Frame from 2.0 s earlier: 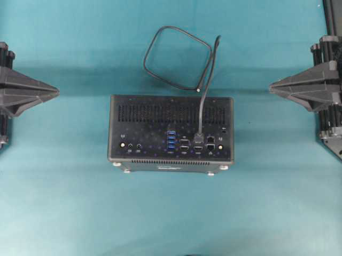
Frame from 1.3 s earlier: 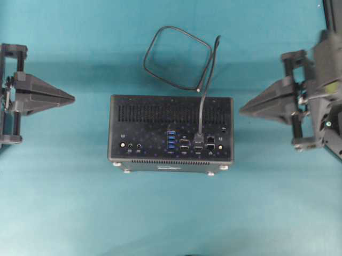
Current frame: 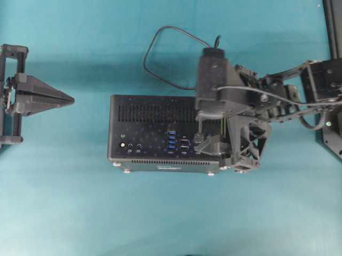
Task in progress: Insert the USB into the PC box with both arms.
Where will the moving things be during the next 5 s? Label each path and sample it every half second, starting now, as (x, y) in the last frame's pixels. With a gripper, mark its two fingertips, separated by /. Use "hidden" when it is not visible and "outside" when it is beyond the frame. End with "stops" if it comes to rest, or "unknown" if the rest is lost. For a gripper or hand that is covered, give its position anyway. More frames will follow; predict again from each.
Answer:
black USB cable: (189, 76) (189, 76) (189, 76) (189, 75) (186, 73) (181, 70) (179, 69) (179, 69) stops
robot's right gripper: (198, 155)/(200, 121) (199, 152)/(202, 118) (200, 144)/(201, 127) (200, 142)/(200, 135) (191, 135)/(192, 128) (173, 128)/(173, 122) (171, 127)/(171, 120) (173, 128)/(173, 122) (174, 130)/(174, 123) (174, 133)/(174, 127) (175, 136)/(175, 129)

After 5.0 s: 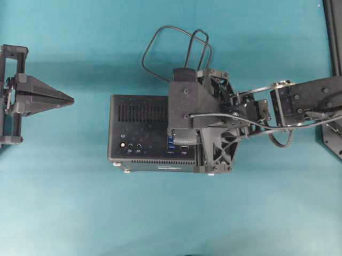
robot's right gripper: (175, 136)/(175, 129) (175, 136)/(175, 130) (175, 134)/(176, 128) (175, 138)/(175, 130) (174, 149)/(175, 117) (178, 147)/(178, 114) (169, 137)/(169, 112) (172, 131)/(172, 121) (169, 135)/(169, 130) (168, 128)/(169, 123) (169, 134)/(169, 129)

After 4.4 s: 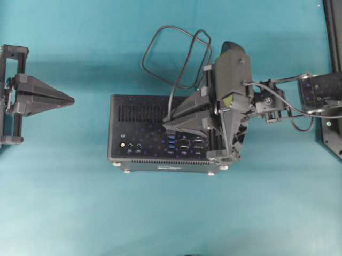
robot's right gripper: (169, 127)/(169, 122) (169, 135)/(169, 130) (169, 134)/(169, 129) (169, 134)/(169, 130) (169, 138)/(169, 133) (169, 133)/(169, 128) (170, 138)/(170, 134) (169, 136)/(170, 131) (169, 135)/(170, 130) (170, 138)/(170, 132) (170, 153)/(171, 124)

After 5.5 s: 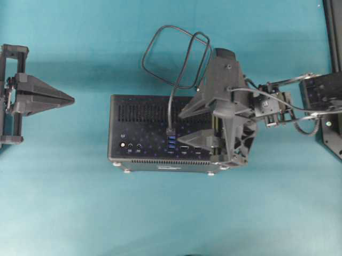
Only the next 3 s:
robot's left gripper: (75, 103)/(75, 105) (75, 106)/(75, 107) (74, 113)/(73, 115) (74, 113)/(73, 115) (77, 113)/(76, 115) (80, 114)/(80, 116) (80, 113)/(80, 115)
robot's right gripper: (182, 147)/(184, 116) (202, 144)/(203, 112) (241, 134)/(240, 101) (257, 132)/(256, 100) (263, 131)/(261, 99) stops

